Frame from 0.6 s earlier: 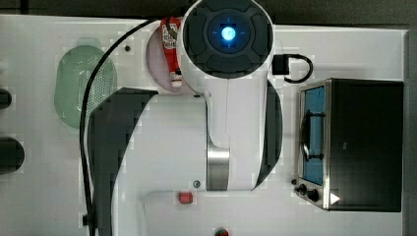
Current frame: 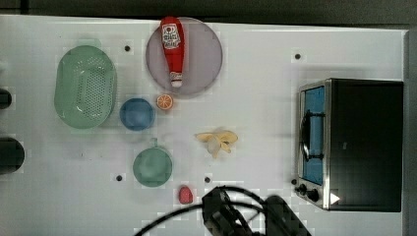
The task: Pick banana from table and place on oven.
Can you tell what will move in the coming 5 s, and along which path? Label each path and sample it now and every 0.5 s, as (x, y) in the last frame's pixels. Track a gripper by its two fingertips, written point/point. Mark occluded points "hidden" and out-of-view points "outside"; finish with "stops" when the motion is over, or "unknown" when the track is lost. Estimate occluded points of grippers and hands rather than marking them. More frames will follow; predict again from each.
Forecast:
peeled yellow toy banana: (218, 141) (218, 141) (218, 141) (218, 141) (218, 142) (219, 143) (219, 140) (232, 141) (260, 146) (287, 151) hidden
gripper: outside/(221, 200) (241, 179)/(213, 144) (234, 164)/(214, 138) (229, 154)/(211, 131) (233, 156)/(217, 135) (228, 148)/(220, 137) (225, 143)/(219, 135) (226, 142)/(219, 133) (231, 148)/(222, 136) (293, 154)/(286, 141) (350, 160)/(342, 150)

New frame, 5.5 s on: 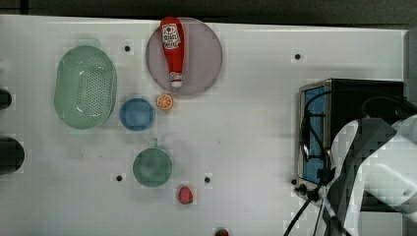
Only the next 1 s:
gripper: (377, 157)/(365, 148) (383, 154)/(354, 136) (391, 155)/(357, 135)

